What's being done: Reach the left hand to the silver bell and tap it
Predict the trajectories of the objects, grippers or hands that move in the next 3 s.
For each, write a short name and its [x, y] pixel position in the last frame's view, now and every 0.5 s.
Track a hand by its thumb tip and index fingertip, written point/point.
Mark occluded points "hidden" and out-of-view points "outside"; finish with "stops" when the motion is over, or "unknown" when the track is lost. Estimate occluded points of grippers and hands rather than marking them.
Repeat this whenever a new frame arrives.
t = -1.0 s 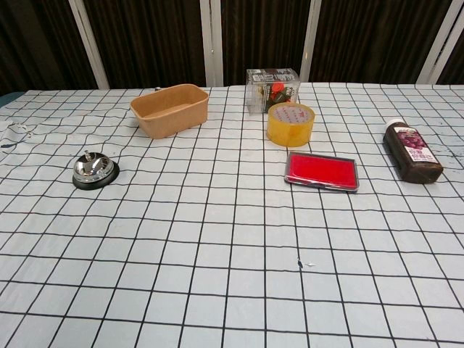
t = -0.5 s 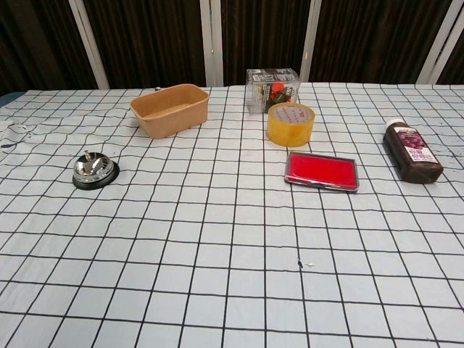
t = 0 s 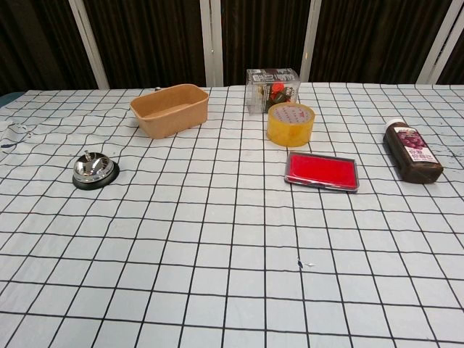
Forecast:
left robot hand: outside outside [58, 145]/[91, 120] [82, 161]/[115, 139] [96, 169]/[128, 151] outside outside

